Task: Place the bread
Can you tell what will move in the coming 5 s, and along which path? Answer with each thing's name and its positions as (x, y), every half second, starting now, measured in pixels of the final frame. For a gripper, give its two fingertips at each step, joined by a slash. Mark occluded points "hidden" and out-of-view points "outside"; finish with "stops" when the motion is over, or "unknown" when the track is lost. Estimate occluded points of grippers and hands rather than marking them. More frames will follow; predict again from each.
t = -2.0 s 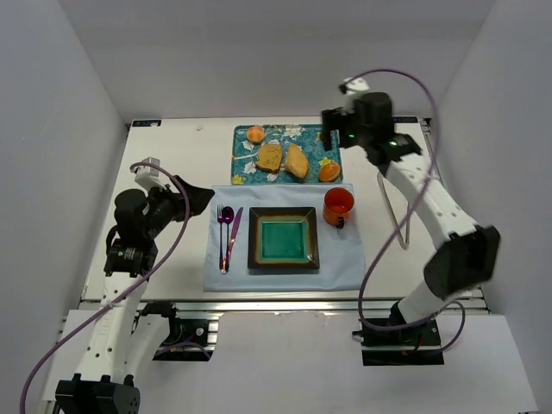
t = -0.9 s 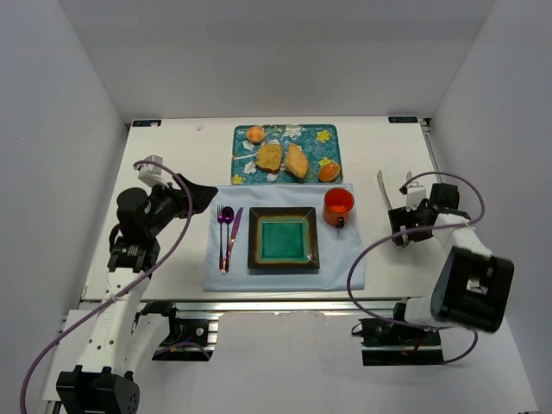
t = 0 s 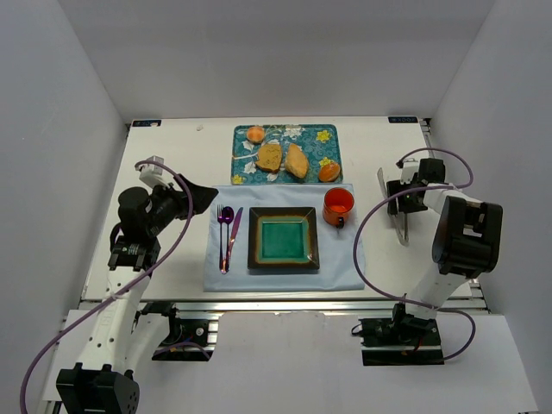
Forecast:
metal serving tongs: (396, 205) (391, 186) (359, 168) (351, 161) (352, 154) (355, 152) (355, 163) (355, 165) stops
robot's right gripper: (390, 210)/(407, 208) (389, 199)/(393, 198) (350, 169)/(360, 165) (349, 166)/(361, 161) (352, 165)/(363, 156) (358, 165)/(365, 151) (356, 171)/(361, 155) (359, 173)/(363, 157) (359, 174)/(362, 158) (360, 174)/(363, 160) (361, 175)/(363, 167)

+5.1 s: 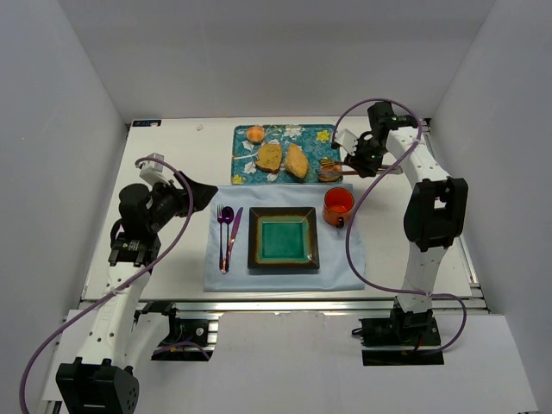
oval golden bread roll: (329, 172) (329, 172) (329, 172) (323, 160) (274, 183) (279, 235) (281, 233) (280, 235) (277, 239) stops
metal serving tongs: (354, 169) (354, 168) (354, 168) (351, 159) (315, 181) (315, 227) (315, 224) (318, 227) (313, 219) (333, 178) (397, 181)
robot's right gripper: (361, 176)/(363, 166) (361, 177)/(365, 163) (363, 174)/(366, 162) (358, 165)/(361, 156) (320, 187)/(321, 176) (320, 232)/(321, 223) (321, 234)/(321, 218) (322, 236)/(322, 218) (317, 228)/(318, 214) (333, 183)/(336, 178) (402, 178)/(406, 178)

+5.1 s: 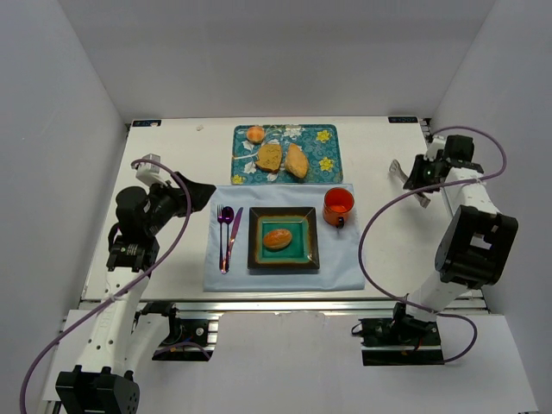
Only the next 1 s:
metal serving tongs: (409, 182) (403, 202) (404, 202)
robot's right gripper: (404, 186)/(408, 187) (395, 207)/(413, 208) (403, 188)/(429, 187)

